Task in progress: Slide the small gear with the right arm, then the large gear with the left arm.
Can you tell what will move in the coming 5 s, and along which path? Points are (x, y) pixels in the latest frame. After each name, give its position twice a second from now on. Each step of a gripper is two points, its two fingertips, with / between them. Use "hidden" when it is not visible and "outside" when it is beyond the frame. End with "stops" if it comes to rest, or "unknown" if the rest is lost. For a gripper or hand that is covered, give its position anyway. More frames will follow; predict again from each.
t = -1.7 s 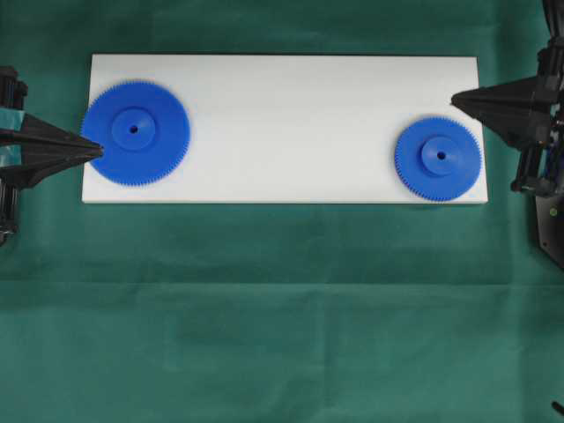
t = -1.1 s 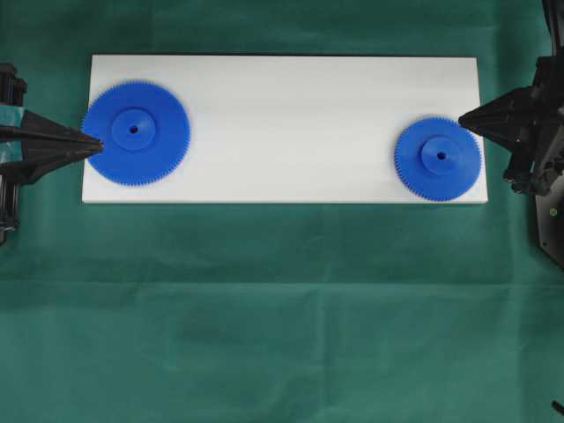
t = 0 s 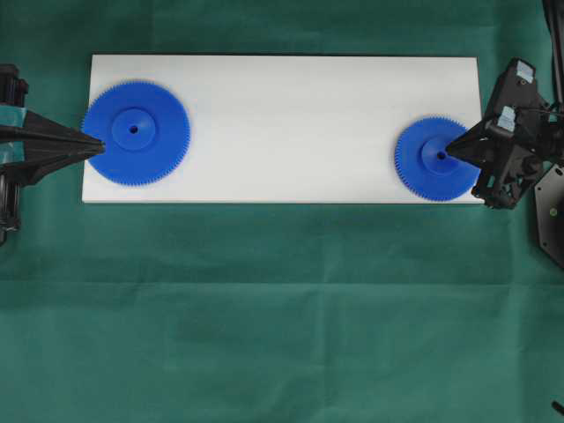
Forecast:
small blue gear: (438, 159) (438, 159) (438, 159) (418, 154) (294, 141) (218, 135) (215, 135) (215, 135) (274, 127) (330, 129) (386, 132)
large blue gear: (136, 133) (136, 133) (136, 133) (136, 133) (136, 133) (121, 133) stops
robot's left gripper: (92, 142)/(92, 142) (93, 143)/(93, 143) (92, 143)/(92, 143) (93, 144)/(93, 144) (92, 147)/(92, 147) (76, 148)/(76, 148) (75, 151)/(75, 151) (76, 151)/(76, 151) (72, 153)/(72, 153) stops
robot's right gripper: (446, 161)/(457, 138) (438, 163)/(450, 141) (441, 168)/(453, 146) (419, 165)/(431, 143) (294, 155)/(302, 129) (217, 145)/(223, 118) (214, 145)/(219, 118) (214, 145)/(219, 118) (272, 139)/(279, 112) (402, 135)/(415, 113) (447, 147)/(462, 127)

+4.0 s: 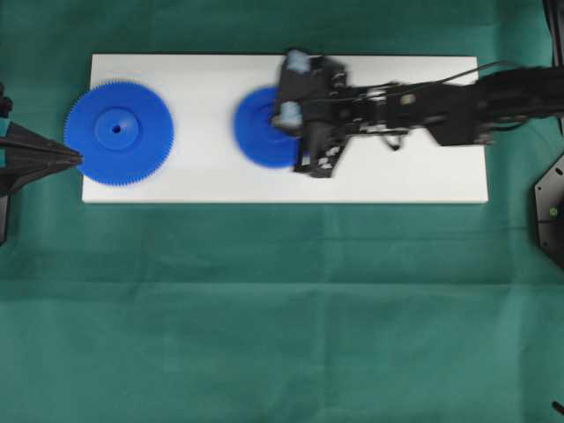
small blue gear: (276, 127) (332, 130) (388, 132) (443, 135) stops
robot's left gripper: (71, 153)/(71, 153) (69, 154)/(69, 154) (72, 155)/(72, 155) (72, 154)/(72, 154) (73, 152)/(73, 152) (73, 141)/(73, 141) (79, 134)/(79, 134) (85, 137)/(85, 137) (98, 126)/(98, 126) (109, 124)/(109, 124) (118, 118)/(118, 118)
robot's right gripper: (276, 138)/(284, 111) (405, 136)/(419, 115) (447, 147)/(462, 127) (448, 144)/(463, 124) (450, 115)/(465, 93) (474, 106)/(490, 82) (475, 107)/(490, 83) (473, 108)/(488, 84) (472, 110)/(486, 87) (472, 113)/(487, 89) (472, 116)/(487, 93)

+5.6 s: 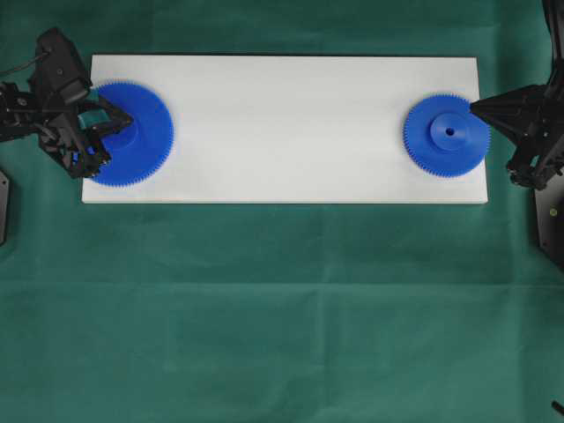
small blue gear: (447, 135) (447, 135) (447, 135) (447, 135) (447, 135) (447, 135) (455, 136) stops
large blue gear: (119, 133) (118, 134) (119, 133) (128, 131) (148, 128) (285, 116) (361, 128) (365, 128) (356, 130) (295, 127) (188, 122)
robot's left gripper: (124, 115)/(124, 116) (111, 123)/(111, 123) (111, 123)/(111, 123) (114, 123)/(114, 123) (151, 121)/(151, 121) (288, 115)/(288, 115) (372, 126)/(372, 126) (373, 127)/(373, 127) (367, 128)/(367, 128) (302, 130)/(302, 130) (181, 120)/(181, 120)

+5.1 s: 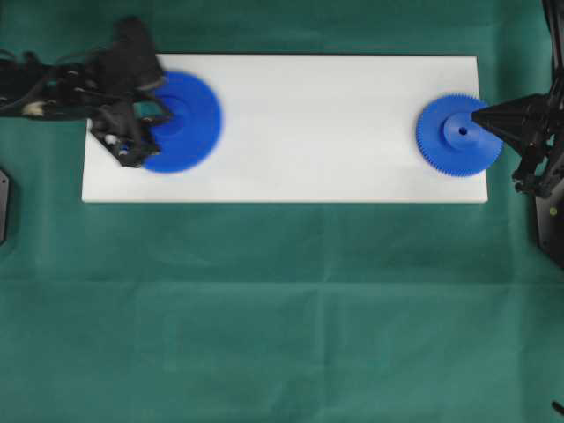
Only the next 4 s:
large blue gear: (168, 122) (136, 123) stops
robot's left gripper: (163, 120)/(163, 120) (130, 119)/(130, 119) (131, 111)/(131, 111) (133, 101)/(133, 101) (140, 110)/(140, 110) (127, 122)/(127, 122) (119, 138)/(119, 138) (119, 141)/(119, 141) unknown
robot's right gripper: (475, 132)/(487, 107) (475, 132)/(487, 107) (475, 132)/(487, 107) (475, 132)/(486, 107) (475, 132)/(486, 107) (471, 137)/(481, 111) (468, 151)/(475, 124) (467, 157)/(472, 129) unknown

